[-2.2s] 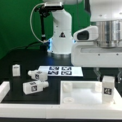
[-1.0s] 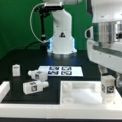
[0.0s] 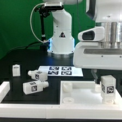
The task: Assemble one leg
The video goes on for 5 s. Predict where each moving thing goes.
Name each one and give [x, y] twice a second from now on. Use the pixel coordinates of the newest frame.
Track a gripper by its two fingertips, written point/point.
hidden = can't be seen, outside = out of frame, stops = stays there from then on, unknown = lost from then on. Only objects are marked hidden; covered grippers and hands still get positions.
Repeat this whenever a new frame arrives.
gripper: [100, 84]/[120, 85] [105, 84]/[115, 86] [108, 83]/[111, 87] [103, 82]/[117, 88] [98, 83]/[121, 87] [101, 85]/[115, 87] [105, 84]/[112, 87] [107, 85]/[108, 89] [104, 83]/[117, 90] [103, 83]/[121, 90] [102, 84]/outside

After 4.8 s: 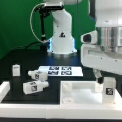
gripper: [103, 84]/outside [102, 84]/outside [100, 85]/outside [104, 86]/[118, 88] [108, 86]/[115, 89] [110, 86]/[113, 90] [103, 85]/[119, 92] [99, 86]/[121, 90] [102, 87]/[115, 89] [105, 87]/[112, 89] [108, 86]/[108, 90]

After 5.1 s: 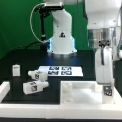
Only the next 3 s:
gripper: [108, 86]/[108, 90] [105, 85]/[114, 92] [102, 85]/[121, 91] [96, 89]/[119, 91] [103, 89]/[112, 91] [107, 88]/[110, 92] [108, 88]/[107, 92]

